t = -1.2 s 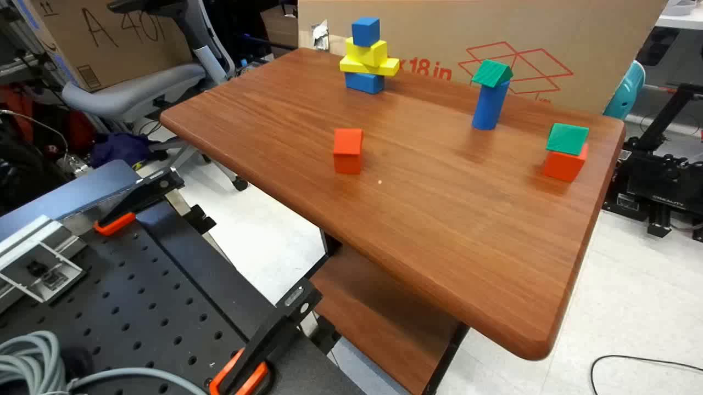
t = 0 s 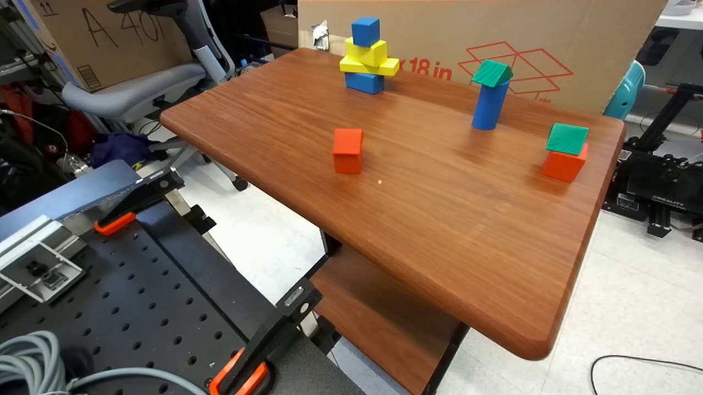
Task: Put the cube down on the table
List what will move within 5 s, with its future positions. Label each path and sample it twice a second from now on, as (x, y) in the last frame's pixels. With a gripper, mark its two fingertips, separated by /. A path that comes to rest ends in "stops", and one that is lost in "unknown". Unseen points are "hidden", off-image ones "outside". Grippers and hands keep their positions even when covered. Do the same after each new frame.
black robot gripper: outside outside outside outside outside outside outside (333, 0)/(380, 8) (333, 11)/(381, 20) (335, 21)/(383, 28) (345, 26)/(378, 30)

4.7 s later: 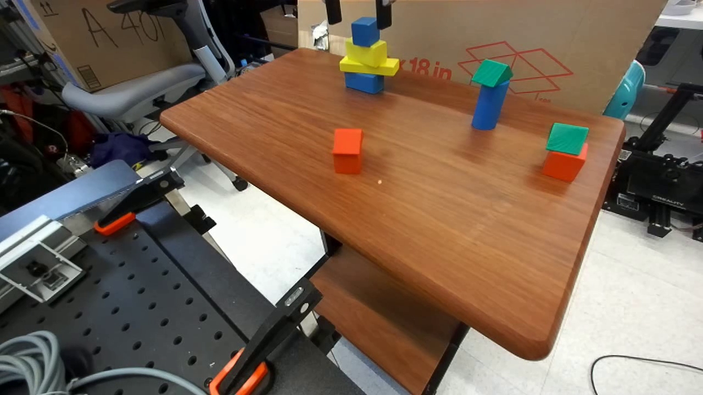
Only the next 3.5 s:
blue cube: (366, 32) (366, 32) (357, 20) (318, 22) (259, 34) (281, 84) (287, 93) (287, 93)
black robot gripper: (335, 23)/(383, 27) (350, 28)/(375, 32) (341, 18)/(362, 20) (302, 20)/(321, 23) (246, 31)/(261, 36) (268, 80)/(284, 86) (273, 86)/(288, 92) (258, 61)/(286, 71)

